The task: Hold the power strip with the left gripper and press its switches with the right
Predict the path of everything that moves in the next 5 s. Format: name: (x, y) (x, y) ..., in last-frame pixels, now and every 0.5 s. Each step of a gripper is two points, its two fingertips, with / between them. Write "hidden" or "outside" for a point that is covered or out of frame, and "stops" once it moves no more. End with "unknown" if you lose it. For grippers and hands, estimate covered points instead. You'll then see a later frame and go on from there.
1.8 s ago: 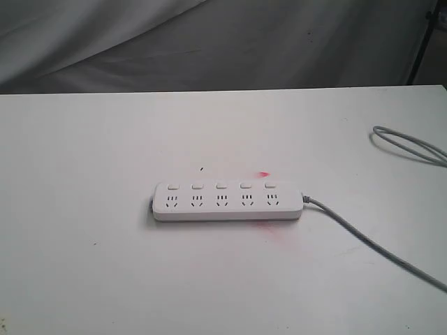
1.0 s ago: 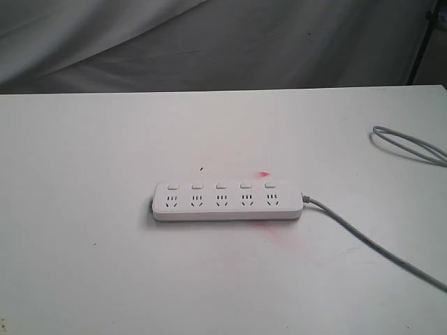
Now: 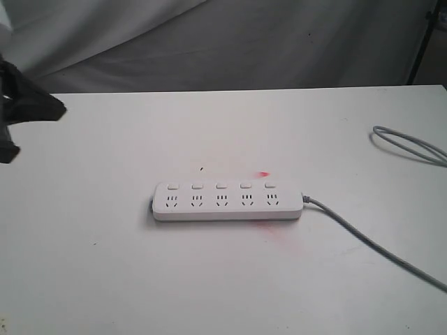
left gripper: (66, 112)/(64, 107) (142, 165)/(142, 160) (147, 181)/(147, 152) (155, 187)/(155, 145) (161, 206)/(161, 159) (160, 219)/(159, 173) (166, 222)/(166, 176) (166, 225)/(169, 180) stops

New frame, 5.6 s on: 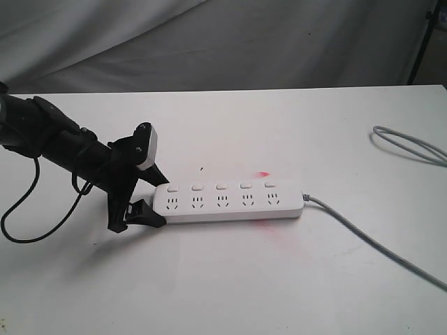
right gripper: outside outside outside (305, 124)/(302, 116) (247, 154)/(246, 148) (200, 165)/(200, 160) (177, 165)/(176, 160) (170, 173)/(169, 169) (167, 179)/(167, 175) (164, 183)/(165, 179) (166, 184)/(166, 180)

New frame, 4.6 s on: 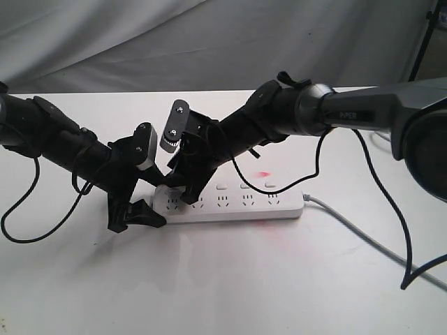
right gripper: (164, 184)/(165, 180) (166, 184)/(166, 180) (166, 184)/(166, 181) (166, 185)/(166, 182) (167, 187)/(168, 183) (167, 179)/(167, 176) (177, 172)/(177, 169) (191, 182)/(191, 179) (187, 184)/(187, 180) stops

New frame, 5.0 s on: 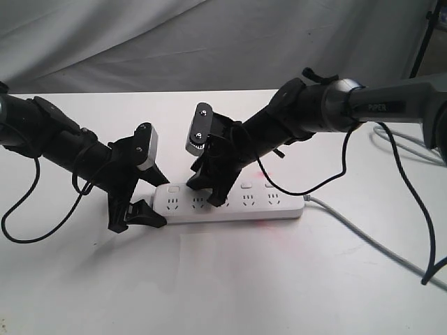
right gripper: (188, 186)/(188, 182) (197, 182)/(197, 178) (206, 178)/(206, 174) (212, 179)/(212, 175) (212, 184)/(212, 180) (214, 184)/(214, 181) (218, 182)/(218, 179) (218, 183)/(218, 180) (219, 185)/(219, 182) (228, 182)/(228, 179) (237, 177)/(237, 173)

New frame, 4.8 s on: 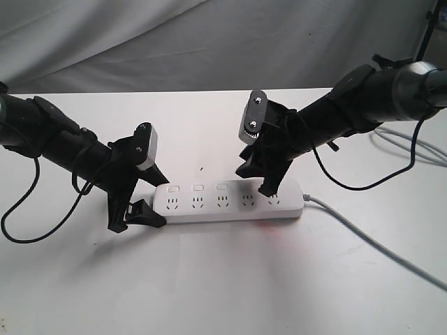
right gripper: (237, 174)/(237, 170) (237, 181)/(237, 177) (236, 182)/(236, 179) (235, 184)/(236, 180) (253, 171)/(254, 167) (267, 165)/(267, 161) (264, 178)/(264, 175) (260, 182)/(260, 179) (263, 182)/(263, 178) (266, 181)/(266, 177) (267, 172)/(267, 168)

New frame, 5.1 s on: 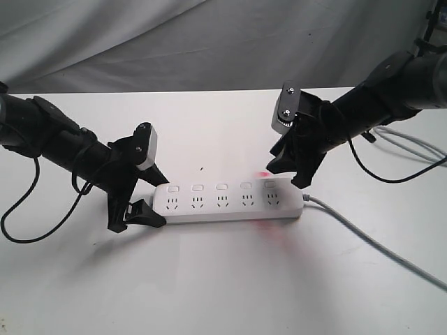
right gripper: (267, 170)/(267, 166) (263, 152)/(263, 147) (285, 130)/(285, 124) (319, 131)/(320, 123) (356, 137)/(359, 127) (393, 144)/(397, 132) outside outside outside outside outside

